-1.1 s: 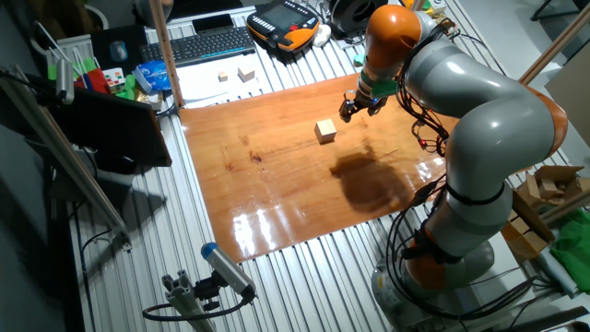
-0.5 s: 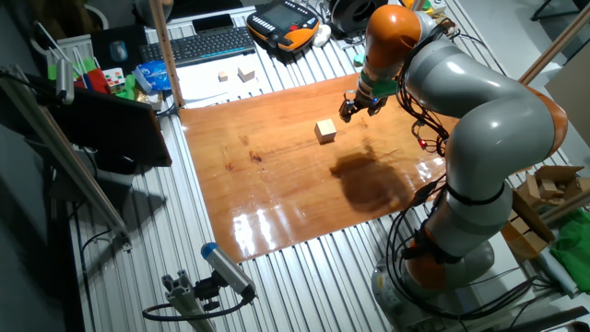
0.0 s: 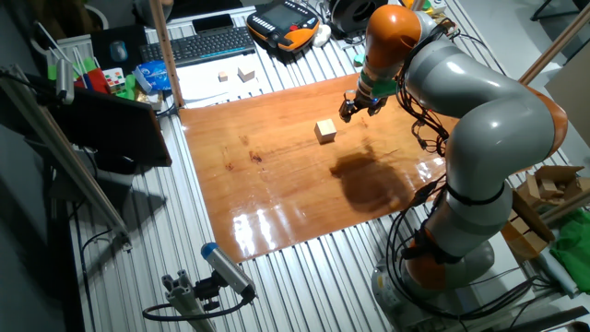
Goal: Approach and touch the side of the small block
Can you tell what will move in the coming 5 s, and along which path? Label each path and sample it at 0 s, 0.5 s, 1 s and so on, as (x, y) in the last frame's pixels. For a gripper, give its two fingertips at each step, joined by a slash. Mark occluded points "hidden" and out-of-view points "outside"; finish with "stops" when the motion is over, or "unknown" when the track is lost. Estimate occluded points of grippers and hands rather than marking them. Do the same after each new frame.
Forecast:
black robot gripper: (347, 121)/(372, 114) (350, 123)/(367, 117) (356, 123)/(360, 120) stops

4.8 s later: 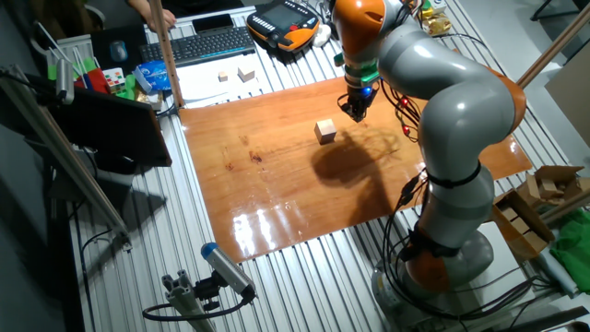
black robot gripper: (357, 122)/(360, 121) (357, 121)/(360, 120) (357, 120)/(360, 119) (356, 118)/(358, 117) (350, 113)/(353, 113) (343, 118)/(346, 117) (338, 123)/(341, 122) (336, 125)/(338, 124) stops

